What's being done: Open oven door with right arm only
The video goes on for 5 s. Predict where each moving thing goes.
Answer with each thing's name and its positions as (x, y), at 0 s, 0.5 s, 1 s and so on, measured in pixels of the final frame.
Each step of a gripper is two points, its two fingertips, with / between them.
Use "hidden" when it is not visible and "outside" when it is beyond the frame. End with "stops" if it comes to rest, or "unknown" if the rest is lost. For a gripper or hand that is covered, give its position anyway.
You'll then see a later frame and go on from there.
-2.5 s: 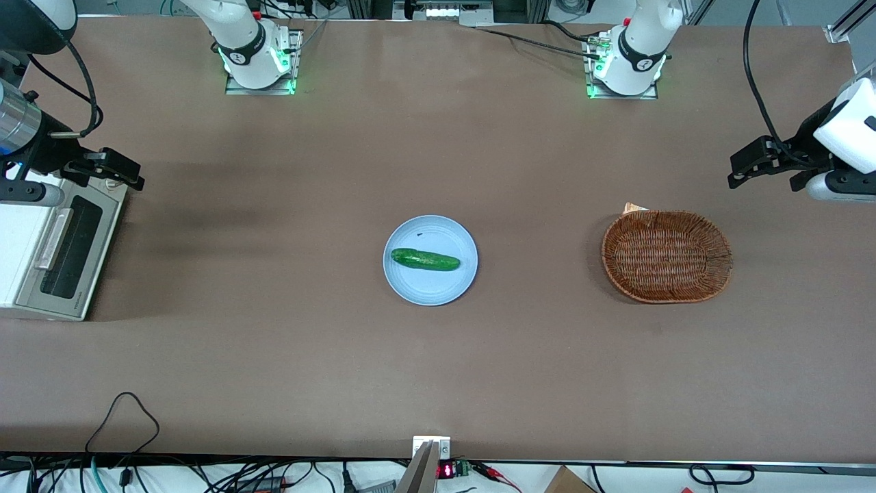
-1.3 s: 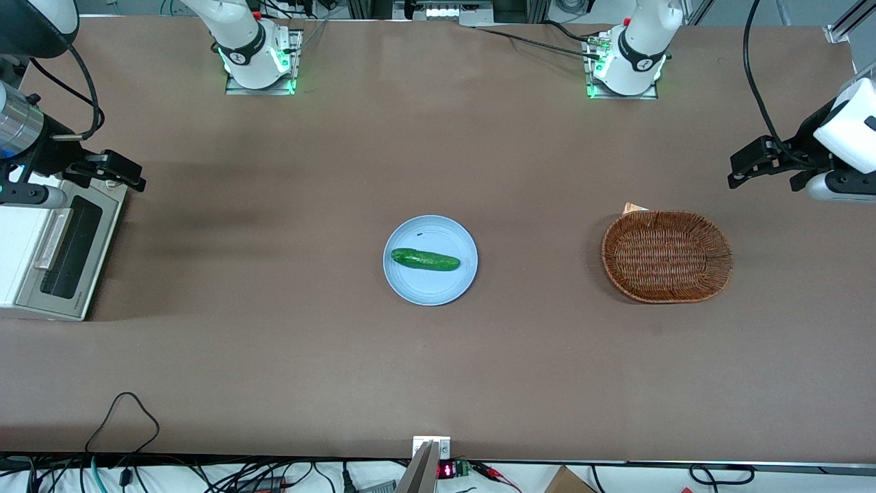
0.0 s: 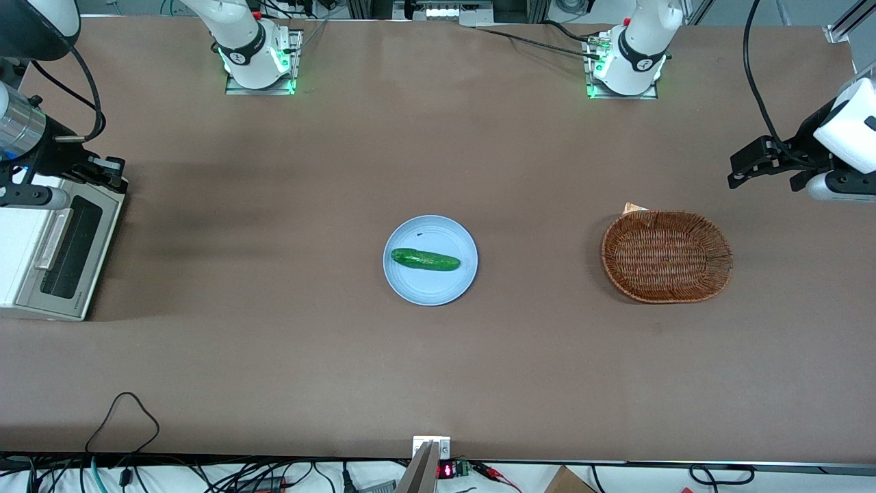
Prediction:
oven door with glass window: (68, 249) (68, 249) (68, 249) (68, 249) (68, 249) (68, 249) (69, 250) (73, 251) (85, 251) (97, 253) (106, 255)
left gripper: (125, 192)/(127, 182) (112, 191)/(115, 181) (99, 193)/(101, 183) (81, 208)/(83, 198) (62, 223)/(65, 214) (48, 236)/(51, 226) (49, 236)/(52, 226) (57, 236)/(60, 227) (79, 236)/(82, 228) (98, 240)/(101, 232) (114, 243)/(117, 235)

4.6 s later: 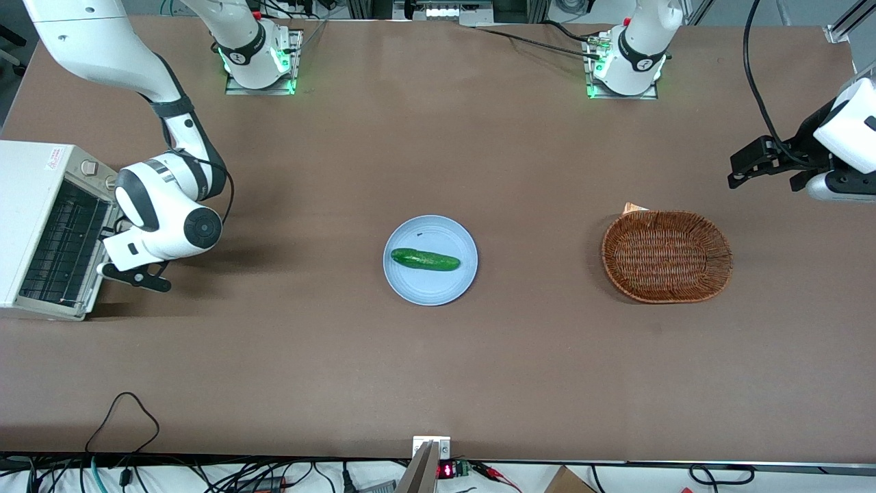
oven door with glass window: (100, 253) (108, 255) (116, 257) (121, 259) (125, 260) stops
left gripper: (104, 241)/(107, 233) (118, 244)/(121, 236) (133, 248)/(135, 240) (140, 250)/(143, 242) (148, 253)/(151, 245) (153, 253)/(156, 245) (160, 254)/(163, 245) (168, 253)/(172, 244) (194, 239)/(196, 231) (174, 220)/(177, 212) (159, 205)/(162, 197)

